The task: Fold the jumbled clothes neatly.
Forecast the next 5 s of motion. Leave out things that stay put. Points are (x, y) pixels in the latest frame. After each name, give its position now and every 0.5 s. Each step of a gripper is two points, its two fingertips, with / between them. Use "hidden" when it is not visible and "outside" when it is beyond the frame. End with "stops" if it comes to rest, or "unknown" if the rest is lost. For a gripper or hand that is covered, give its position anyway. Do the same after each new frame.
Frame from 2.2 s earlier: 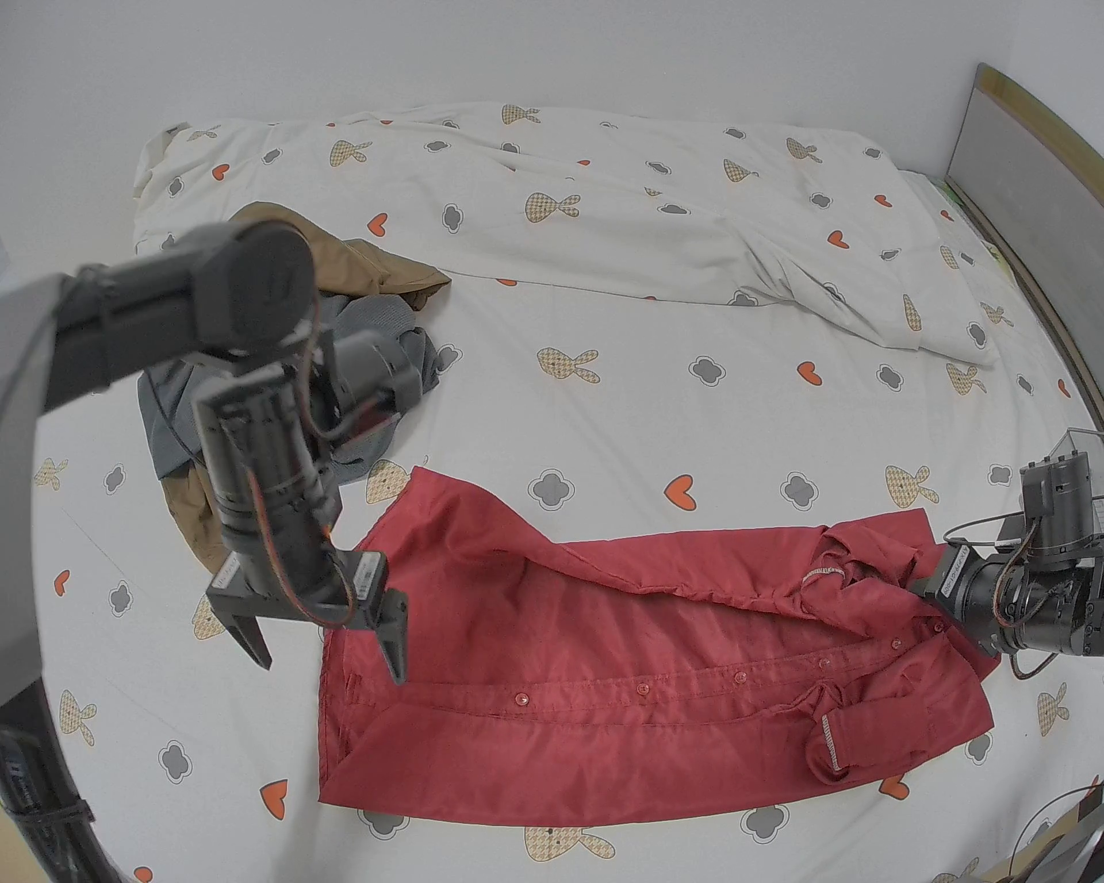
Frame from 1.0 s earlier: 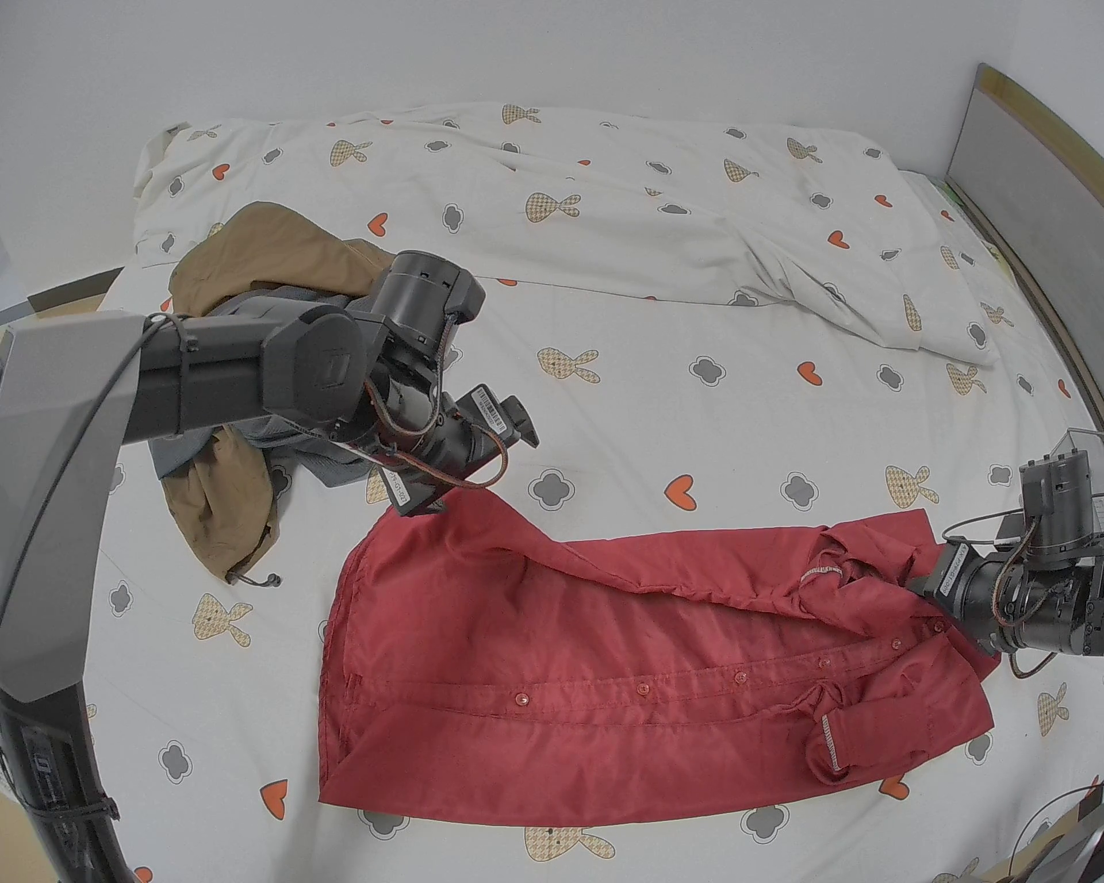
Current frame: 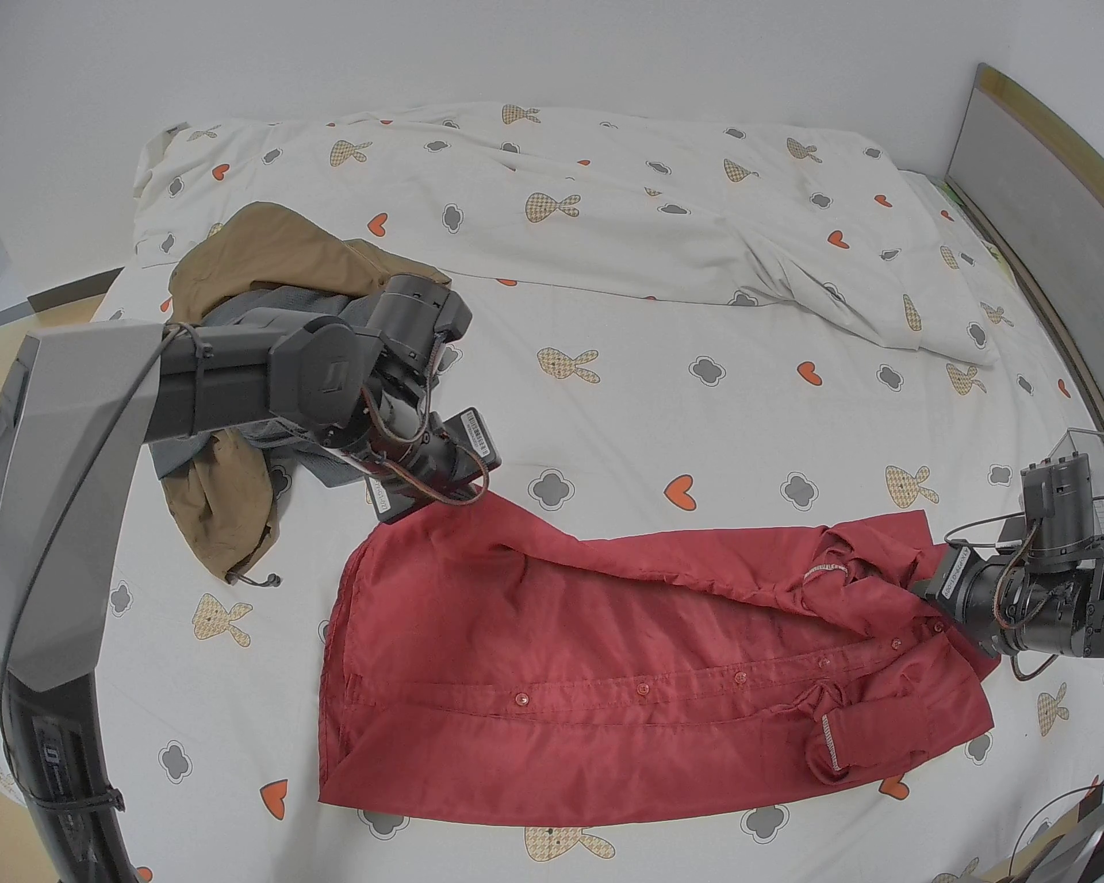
red button-up shirt: (635, 662) (635, 664) (635, 664) (635, 664) (635, 664) (637, 666) (641, 670) (646, 674) stops
robot's left gripper: (472, 492)/(476, 490) (421, 509)/(424, 508) (359, 483)/(363, 482) (361, 500)/(409, 490) (396, 510)/(444, 502) (439, 509)/(456, 508) (415, 505)/(417, 505) (383, 584)/(385, 585) (390, 614)/(391, 615) (368, 615)/(412, 627) (392, 573)/(438, 591)

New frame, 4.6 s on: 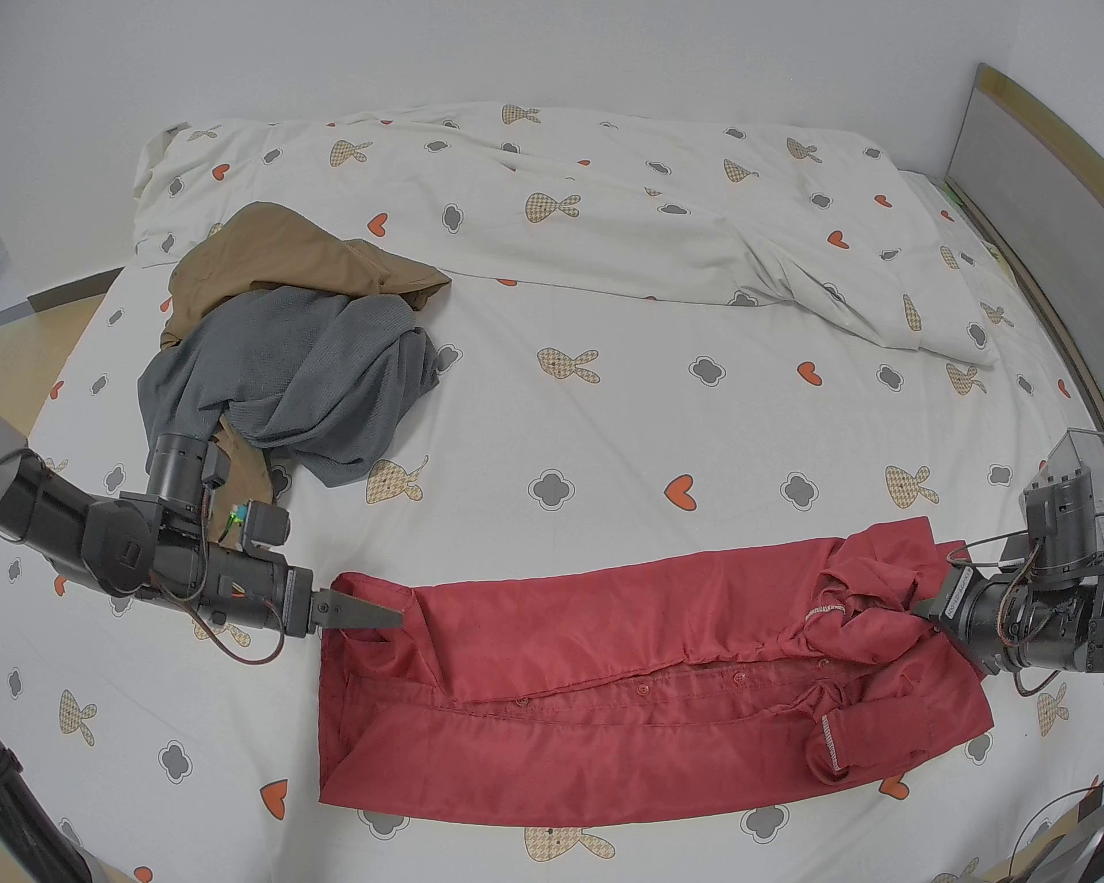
robot's left gripper: (357, 601)/(402, 612) (408, 566)/(455, 584) (435, 584)/(501, 612) (367, 634)/(435, 660) (324, 678)/(393, 709) (352, 643)/(408, 661) (364, 603)/(366, 603) (363, 520)/(366, 521) (364, 581)/(371, 582) (311, 564)/(371, 572) (352, 577)/(408, 581)

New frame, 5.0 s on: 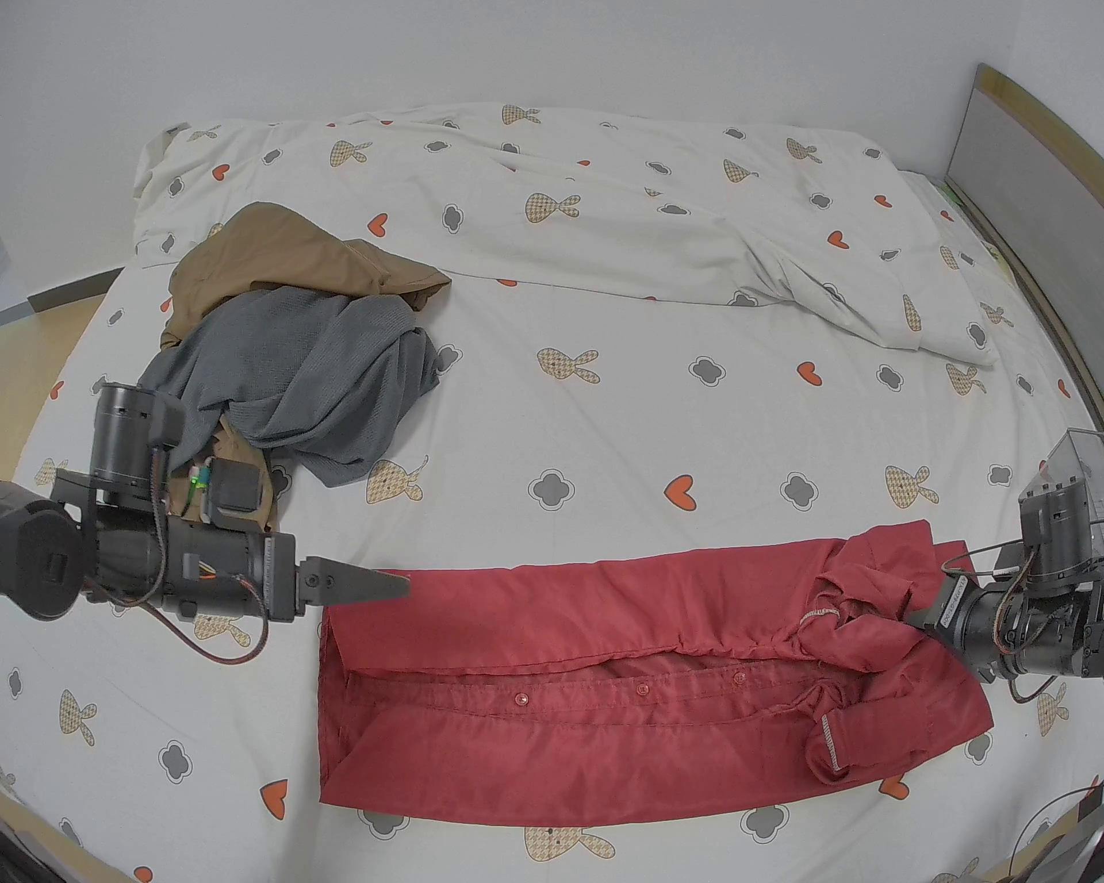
robot's left gripper: (352, 577)/(408, 581) (419, 636)/(479, 627) (417, 663)/(480, 655) (412, 665)/(476, 657) (407, 675)/(474, 667) (410, 659)/(477, 651) (441, 600)/(508, 585) (416, 602)/(477, 582) (412, 603)/(474, 583) (415, 602)/(479, 583) (420, 602)/(485, 584)
robot's right gripper: (909, 618)/(914, 622) (908, 632)/(912, 636) (911, 644)/(916, 648) (938, 647)/(942, 650) (941, 670)/(945, 672) (919, 617)/(924, 620) (919, 609)/(923, 612) (916, 603)/(920, 607) (898, 560)/(956, 603) (849, 608)/(905, 645) (812, 591)/(872, 631)

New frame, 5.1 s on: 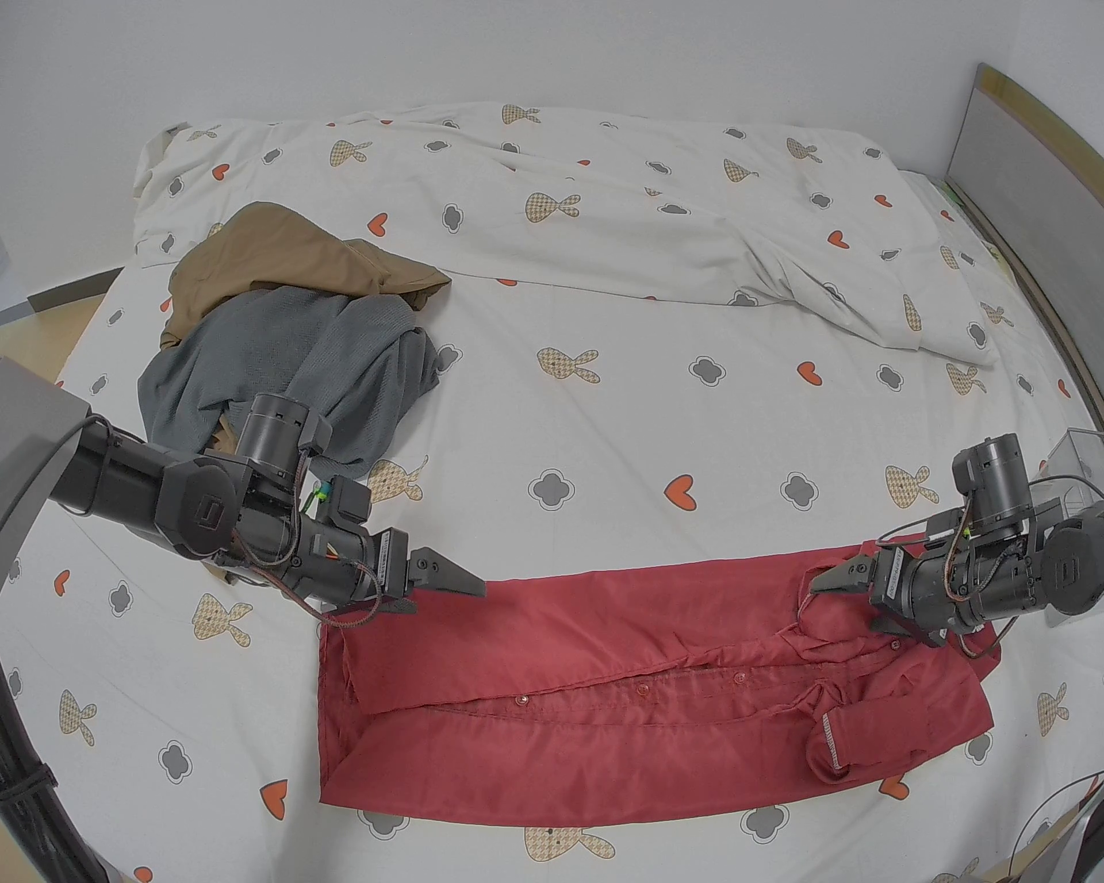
robot's left gripper: (420, 602)/(485, 585) (421, 604)/(486, 587) (423, 608)/(489, 592) (431, 617)/(498, 602) (436, 620)/(504, 608) (432, 610)/(500, 597) (421, 590)/(490, 577) (420, 589)/(489, 576) (421, 592)/(490, 579) (422, 596)/(491, 583) (419, 638)/(486, 625)
robot's right gripper: (815, 584)/(874, 624) (822, 574)/(879, 616) (866, 559)/(912, 610) (929, 538)/(954, 603) (891, 512)/(916, 579) (795, 487)/(851, 545) (662, 551)/(741, 586) (661, 604)/(741, 632) (652, 670)/(737, 689) (666, 634)/(749, 659) (728, 558)/(801, 599)

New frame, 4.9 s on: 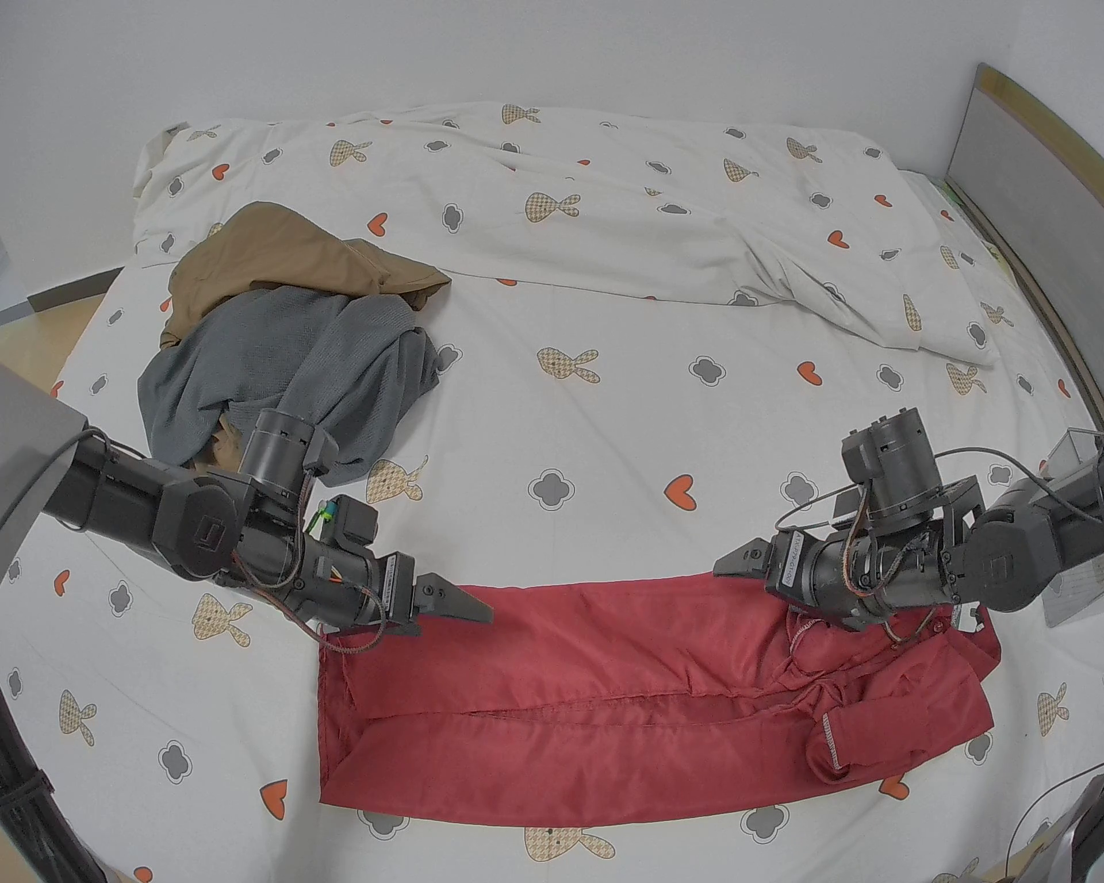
robot's left gripper: (425, 625)/(492, 612) (354, 650)/(415, 639) (335, 643)/(393, 635) (362, 633)/(366, 632) (343, 571)/(345, 571) (340, 613)/(359, 609) (316, 601)/(374, 588) (404, 609)/(463, 588) (415, 645)/(474, 626) (411, 654)/(470, 635) (397, 644)/(457, 627)
robot's right gripper: (718, 565)/(793, 603) (737, 550)/(806, 593) (749, 531)/(817, 578) (788, 509)/(852, 562) (804, 511)/(865, 564) (812, 509)/(872, 564) (818, 515)/(877, 570) (794, 562)/(855, 610) (785, 534)/(842, 583) (785, 553)/(839, 603) (824, 475)/(866, 537)

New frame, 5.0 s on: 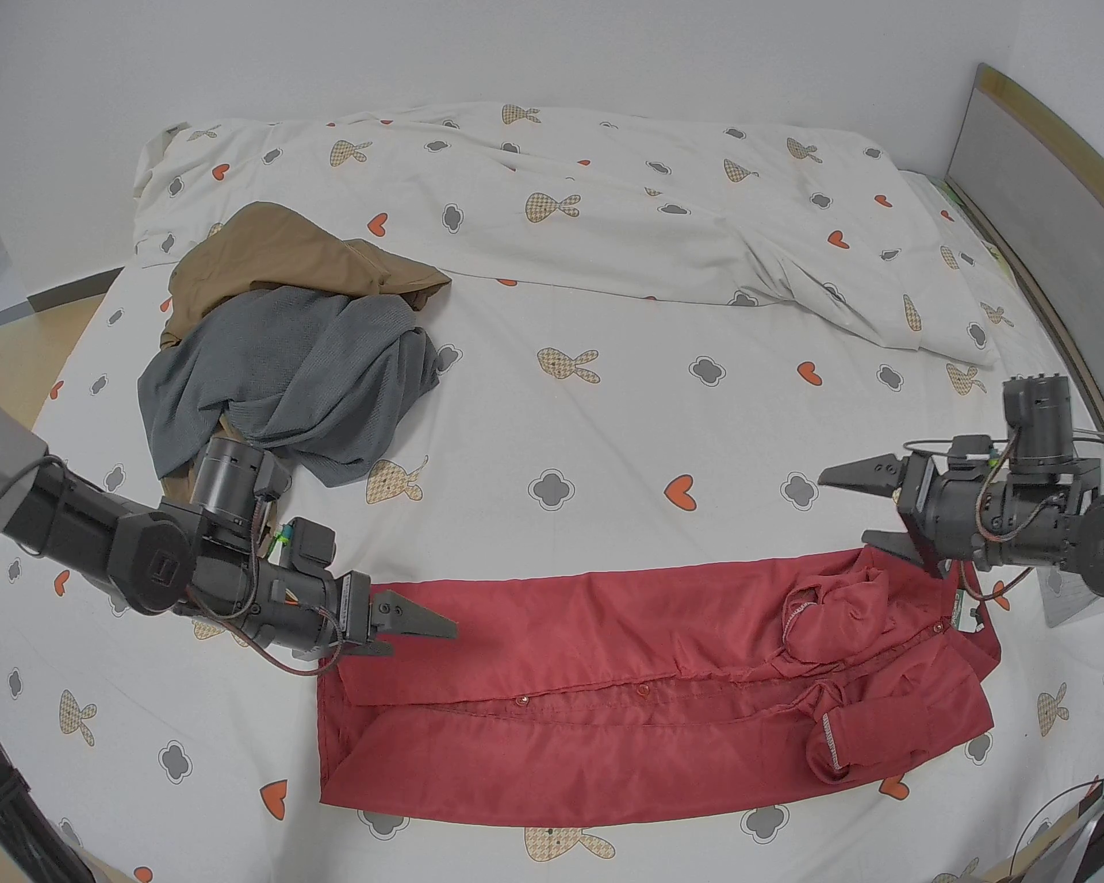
robot's left gripper: (397, 644)/(457, 627) (346, 642)/(406, 643) (302, 664)/(358, 661) (309, 668)/(359, 665) (303, 660)/(353, 659) (319, 677)/(368, 677) (338, 679)/(387, 680) (368, 672)/(408, 673) (378, 673)/(391, 672) (385, 676)/(387, 676) (369, 673)/(372, 673)
robot's right gripper: (824, 475)/(866, 537) (919, 411)/(942, 483) (944, 408)/(962, 481) (942, 411)/(958, 484) (942, 412)/(957, 485) (942, 413)/(957, 486) (941, 415)/(954, 488) stops

